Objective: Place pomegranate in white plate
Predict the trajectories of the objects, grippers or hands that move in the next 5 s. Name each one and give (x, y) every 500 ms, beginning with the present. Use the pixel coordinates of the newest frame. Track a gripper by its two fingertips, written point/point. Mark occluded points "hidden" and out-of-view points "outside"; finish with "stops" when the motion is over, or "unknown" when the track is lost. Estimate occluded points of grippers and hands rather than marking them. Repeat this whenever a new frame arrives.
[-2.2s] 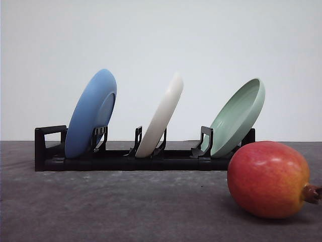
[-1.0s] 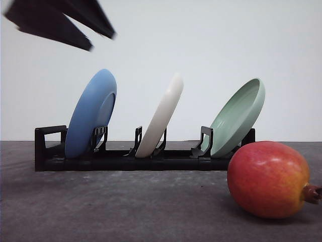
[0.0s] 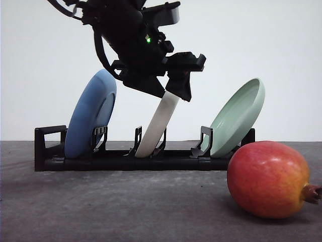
white plate: (160, 115) (159, 114) (159, 112) (149, 80) (127, 44) (117, 51) (113, 91) (110, 131) (106, 156) (104, 168) (102, 179)
robot's left gripper: (175, 99)/(191, 101) (178, 101)/(180, 101) (180, 100)/(180, 100) (178, 46)/(179, 46) outside outside (135, 12)/(136, 11) (160, 92)/(160, 92) (157, 155)/(157, 155) (152, 164)/(158, 171) (115, 126)/(127, 123)

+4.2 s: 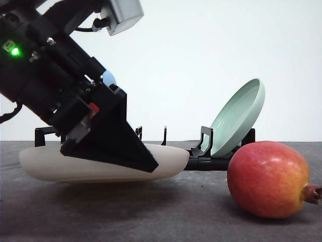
white plate: (105, 163) (103, 173) (101, 184) (100, 192) stops
red pomegranate: (270, 179) (270, 179) (270, 179) (270, 179) (270, 179) (270, 179) (270, 179) (271, 180) (229, 132) (130, 142) (108, 163)
robot's left gripper: (155, 164)/(155, 165) (147, 169)/(156, 178) (69, 117)/(82, 111) outside/(9, 70) outside outside/(0, 56) stops
robot's right gripper: outside outside outside outside (318, 63)/outside (257, 117)/(294, 127) (235, 151)/(277, 157) (249, 197)/(278, 197) (210, 140)/(240, 146) (101, 146)/(136, 150) (79, 181)/(114, 180)

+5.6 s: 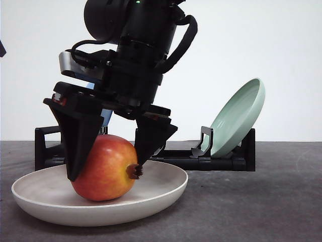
robot's left gripper: outside/(1, 56) outside/(1, 56) outside/(1, 56) outside/(1, 56) outside outside outside outside outside stops
robot's right gripper: (67, 184)/(117, 181) (72, 107)/(116, 117) (178, 91)/(212, 109) (271, 83)/(308, 100) (291, 86)/(293, 87) (290, 84)/(291, 85) (290, 84)/(291, 85) (290, 84)/(291, 85) (290, 84)/(291, 85) (290, 84)/(291, 85) (305, 81)/(306, 81)

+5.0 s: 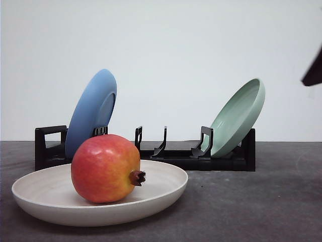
robot's right gripper: (308, 82)/(310, 82) outside outside stops

